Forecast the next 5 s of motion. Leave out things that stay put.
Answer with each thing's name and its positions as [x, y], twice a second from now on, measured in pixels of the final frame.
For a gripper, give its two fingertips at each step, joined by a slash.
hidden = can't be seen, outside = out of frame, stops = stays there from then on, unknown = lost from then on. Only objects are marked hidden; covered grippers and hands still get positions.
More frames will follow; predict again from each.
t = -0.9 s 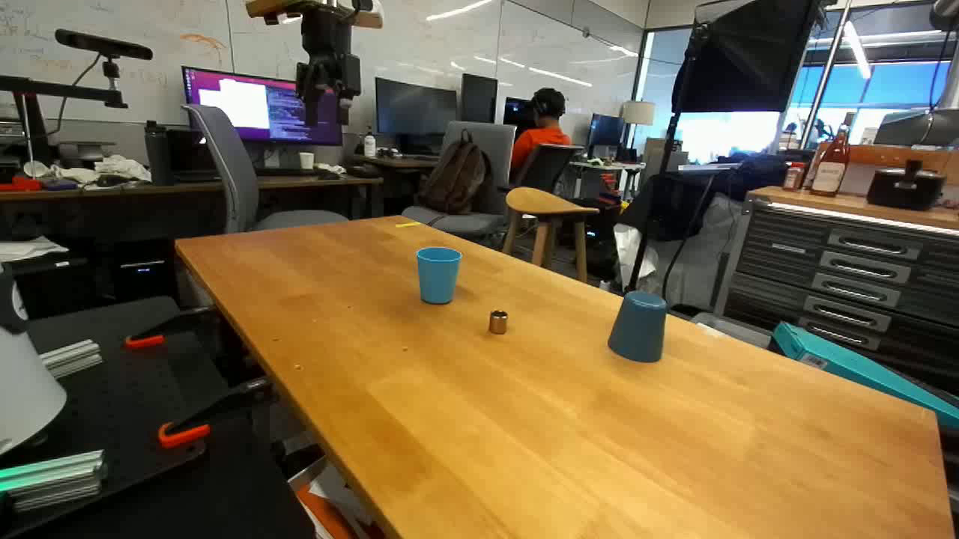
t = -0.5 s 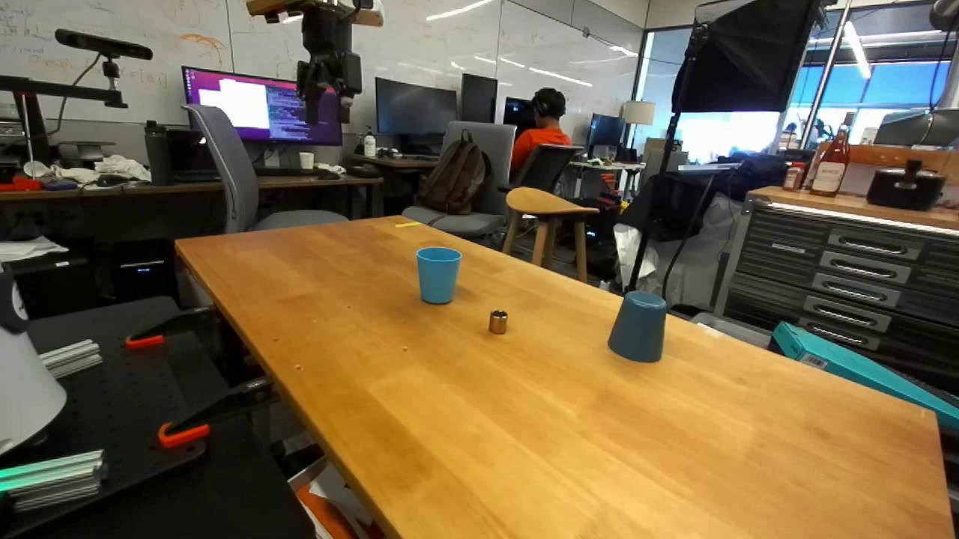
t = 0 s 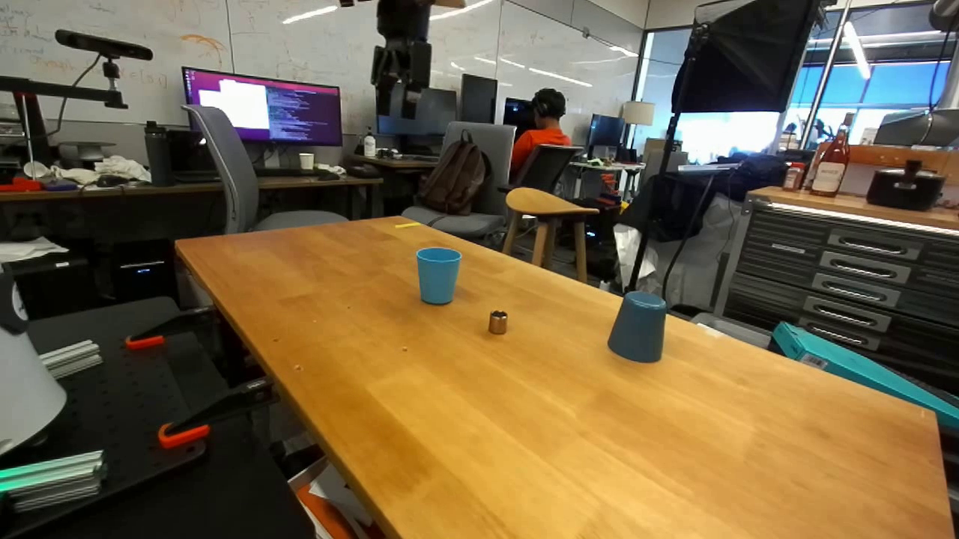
small metal cylinder: [498, 322] [498, 322] [498, 322] [498, 322] [498, 322] [490, 302] [476, 270] [463, 237] [442, 233] [435, 250] hidden
gripper: [408, 118]/[384, 115] [477, 142]/[459, 131] [499, 242]/[496, 227] [494, 297]/[499, 280] [490, 322]/[497, 302] [488, 328]/[493, 318] [497, 323]/[500, 316] [467, 246]/[469, 239] [432, 237]/[435, 231] [425, 258]/[431, 249] [442, 218]/[443, 214]

